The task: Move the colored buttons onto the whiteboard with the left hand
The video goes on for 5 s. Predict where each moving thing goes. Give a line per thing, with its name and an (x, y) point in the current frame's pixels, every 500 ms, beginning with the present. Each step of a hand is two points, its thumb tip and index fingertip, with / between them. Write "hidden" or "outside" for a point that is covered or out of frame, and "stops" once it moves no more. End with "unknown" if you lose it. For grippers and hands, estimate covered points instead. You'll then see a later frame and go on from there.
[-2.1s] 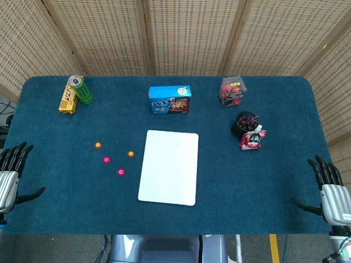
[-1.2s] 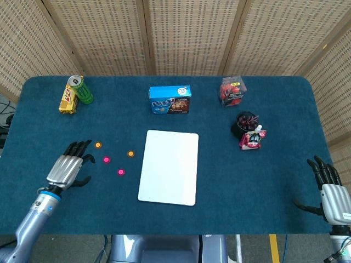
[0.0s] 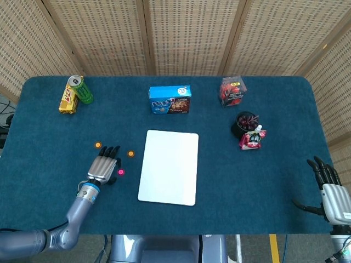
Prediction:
pink button: (121, 172) (121, 173) (131, 175) (147, 177) (153, 179) stops
orange button: (131, 154) (131, 154) (131, 154) hidden hidden (131, 154) (130, 154) (130, 156) (141, 159) (151, 162) (152, 162)
left robot hand: (116, 179)/(120, 167) (118, 178)/(121, 169) (129, 179)/(132, 170) (142, 177)/(148, 163) (141, 170)/(149, 149) (131, 161)/(135, 148) (130, 159)/(132, 149) (129, 159)/(131, 152) (140, 163)/(143, 154) (142, 162)/(146, 145) (126, 162)/(131, 143)

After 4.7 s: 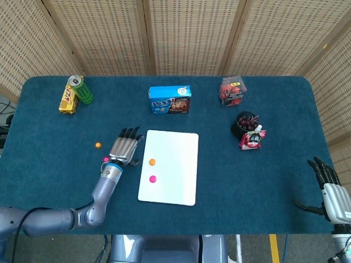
pink button: (106, 159) (106, 159) (106, 159) (107, 160) (110, 162) (148, 175) (163, 178) (165, 179) stops
left robot hand: (138, 160)/(144, 138) (118, 163)/(122, 147) (102, 165)/(105, 154) (106, 165)/(108, 155) (109, 166)/(111, 158) (146, 180)/(150, 171) (161, 183)/(165, 174) (163, 183)/(169, 168) (154, 174)/(161, 154) (108, 153)/(110, 142) (103, 151)/(104, 141)

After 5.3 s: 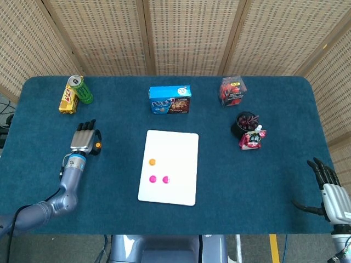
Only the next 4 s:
orange button: (98, 145) (98, 145) (99, 145) (109, 147) (141, 157) (158, 162) (162, 162) stops
left robot hand: (99, 150)/(100, 140) (98, 150)/(98, 141) (99, 150)/(99, 141) (109, 151)/(110, 143) (140, 162)/(142, 153) (157, 166)/(159, 158) (161, 166)/(163, 157) (161, 166)/(165, 148) (160, 165)/(167, 136)

